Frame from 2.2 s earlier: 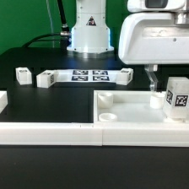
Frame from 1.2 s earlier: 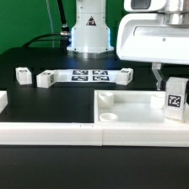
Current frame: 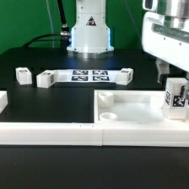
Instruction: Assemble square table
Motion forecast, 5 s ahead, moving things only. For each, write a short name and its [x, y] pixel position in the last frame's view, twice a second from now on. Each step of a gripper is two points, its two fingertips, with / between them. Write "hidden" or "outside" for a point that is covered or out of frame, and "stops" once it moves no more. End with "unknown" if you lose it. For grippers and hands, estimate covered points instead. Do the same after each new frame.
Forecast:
gripper: [167, 85]/[185, 95] [159, 84]/outside [155, 86]/outside [151, 88]/outside [166, 91]/outside [173, 91]/outside [168, 91]/[185, 93] [168, 90]/[176, 93] [165, 91]/outside [160, 90]/outside [159, 96]/outside

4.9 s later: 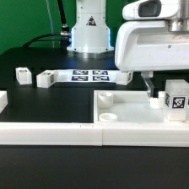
gripper: [158, 96]/outside [169, 95]/[187, 96] [167, 93]/[181, 97] [170, 92]/[174, 97] [168, 89]/[183, 99] [166, 90]/outside [158, 93]/outside [169, 94]/[187, 95] [170, 92]/[186, 96] [175, 92]/[180, 97] [177, 92]/[178, 98]

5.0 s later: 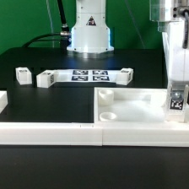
gripper: [177, 92]/[178, 98] [179, 91]/[179, 97] [180, 87]/[181, 99] [183, 62]/[187, 70] [183, 63]/[187, 70] [178, 50]/outside [170, 52]/outside [141, 57]/[169, 59] [136, 59]/[167, 59] [117, 59]/[143, 60] [111, 61]/[137, 60]

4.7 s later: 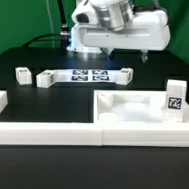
white table leg: [125, 76] [125, 76] [125, 76] [125, 76] [125, 76] [124, 76] [123, 76] [117, 61] [113, 48] [111, 41] [108, 40]
gripper: [115, 59]/[140, 61] [110, 62]/[136, 61] [111, 68]/[135, 69] [110, 71]/[133, 73] [113, 73]/[135, 76] [116, 74]/[131, 76] [118, 74]/[128, 76] [112, 66]/[123, 67] [109, 45]/[121, 45] [101, 34]/[115, 32] [100, 35]/[115, 34]

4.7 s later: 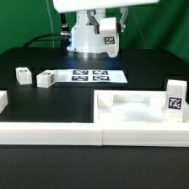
white table leg: [110, 37] [107, 41] [105, 45] [102, 50] [101, 68] [107, 80] [109, 94] [107, 98] stops
gripper: [102, 34]/[116, 33] [96, 33]/[111, 32] [95, 39]/[113, 39] [94, 43]/[112, 43] [93, 59]/[111, 60] [100, 74]/[118, 75] [101, 85]/[118, 87] [100, 90]/[117, 92] [91, 89]/[125, 92] [89, 89]/[127, 92] [86, 79]/[124, 79]

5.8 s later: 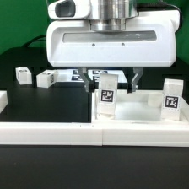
white table leg: [172, 101] [173, 101] [174, 102] stops
white table leg: [107, 97] [109, 97] [110, 98] [112, 99] [109, 99] stops
gripper: [93, 91]/[130, 92] [103, 91]/[119, 92] [101, 91]/[113, 94] [114, 93]/[115, 97] [112, 92]/[116, 99] [103, 92]/[129, 99] [96, 91]/[133, 96] [106, 93]/[121, 96] [105, 93]/[114, 96] [108, 93]/[108, 97] [108, 92]/[127, 99]

